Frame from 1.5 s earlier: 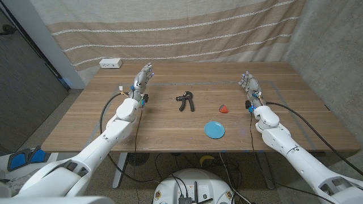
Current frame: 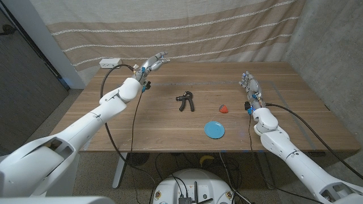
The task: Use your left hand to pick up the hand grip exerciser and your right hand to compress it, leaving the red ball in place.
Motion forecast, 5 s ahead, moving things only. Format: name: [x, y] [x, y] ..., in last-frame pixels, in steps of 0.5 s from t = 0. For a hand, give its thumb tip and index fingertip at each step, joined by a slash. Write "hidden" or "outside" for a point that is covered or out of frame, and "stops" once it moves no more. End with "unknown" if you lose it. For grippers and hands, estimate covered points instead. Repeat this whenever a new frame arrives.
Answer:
left hand: [170, 60]/[167, 53] [173, 61]/[172, 53] [177, 62]/[176, 53] [181, 63]/[181, 53] [182, 66]/[184, 56] [183, 69]/[186, 60] [184, 71]/[187, 64] [184, 74]/[186, 67] [182, 78]/[186, 70] [181, 80]/[186, 73] [181, 82]/[186, 75]

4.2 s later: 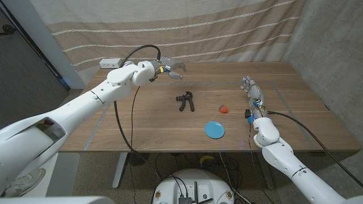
left hand: [181, 79]/[186, 71] [181, 81]/[186, 74] [181, 83]/[186, 76] [180, 84]/[187, 78] [182, 87]/[188, 81] [184, 90]/[190, 84] [185, 92]/[191, 86] [185, 93]/[191, 87] [185, 93]/[191, 89] stops

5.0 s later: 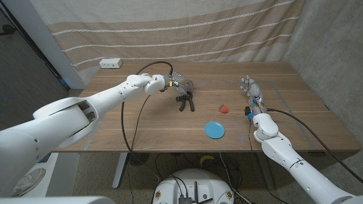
black hand grip exerciser: [187, 100] [187, 100] [186, 101] [186, 101] [186, 101] [184, 100] [184, 100] [185, 98] [187, 94] [188, 89] [190, 84]
left hand: [186, 95]/[192, 91] [187, 95]/[192, 91] [187, 95]/[192, 92] [187, 95]/[192, 93] [188, 95]/[192, 93] [188, 94]/[191, 93] [187, 94]/[191, 93] [188, 91]/[191, 90] [189, 86]/[192, 84] [190, 81]/[193, 79] [191, 76]/[195, 73]

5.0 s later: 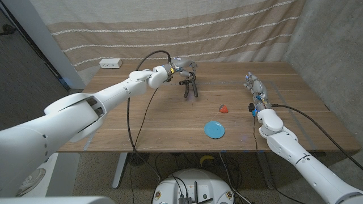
black hand grip exerciser: [190, 84] [193, 80] [196, 77] [198, 74] [201, 71] [202, 68] [204, 66] [205, 64] [206, 62] stops
left hand: [191, 76]/[195, 73] [193, 72]/[197, 68] [196, 69]/[200, 64] [199, 65]/[202, 61] [201, 62]/[204, 57] [203, 59]/[206, 54] [203, 56]/[206, 52] [204, 54]/[207, 49] [204, 52]/[206, 47] [203, 51]/[205, 45] [201, 49]/[204, 44]
right hand: [250, 72]/[246, 76] [248, 72]/[246, 76] [246, 72]/[246, 76] [242, 70]/[242, 75] [238, 69]/[238, 75] [234, 68]/[234, 75] [230, 66]/[229, 74] [227, 65]/[224, 74] [224, 65]/[220, 75] [222, 64]/[217, 75] [221, 62]/[214, 75]

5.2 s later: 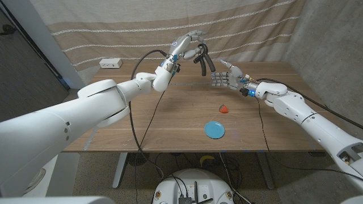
black hand grip exerciser: [205, 59] [204, 60] [204, 60] [203, 61] [202, 62] [201, 63] [201, 65] [201, 66] stops
left hand: [201, 49]/[204, 44] [201, 49]/[204, 44] [200, 49]/[203, 44] [200, 50]/[203, 45] [200, 52]/[204, 47] [200, 53]/[204, 48] [201, 54]/[205, 49] stops
right hand: [221, 60]/[212, 74] [219, 58]/[206, 74] [218, 57]/[201, 74] [215, 55]/[198, 73] [214, 55]/[196, 71] [212, 57]/[194, 73] [207, 61]/[192, 76] [205, 61]/[191, 76] [204, 63]/[190, 75] [202, 66]/[190, 74] [202, 67]/[191, 74]

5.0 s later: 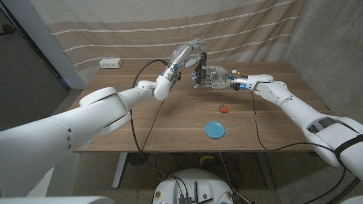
black hand grip exerciser: [201, 68] [202, 68] [202, 68] [202, 67] [204, 67] [205, 67] [207, 66] [208, 66] [210, 64] stops
left hand: [201, 57]/[205, 52] [201, 57]/[205, 52] [201, 57]/[205, 52] [202, 56]/[205, 51] [205, 53]/[204, 39] [196, 41]/[195, 33] [172, 33]/[169, 23] [172, 35]/[167, 25] stops
right hand: [202, 67]/[191, 74] [202, 68]/[193, 75] [202, 69]/[195, 76] [202, 69]/[195, 75] [203, 68]/[197, 75] [204, 67]/[199, 75] [206, 66]/[201, 74] [207, 66]/[202, 73] [209, 65]/[203, 71] stops

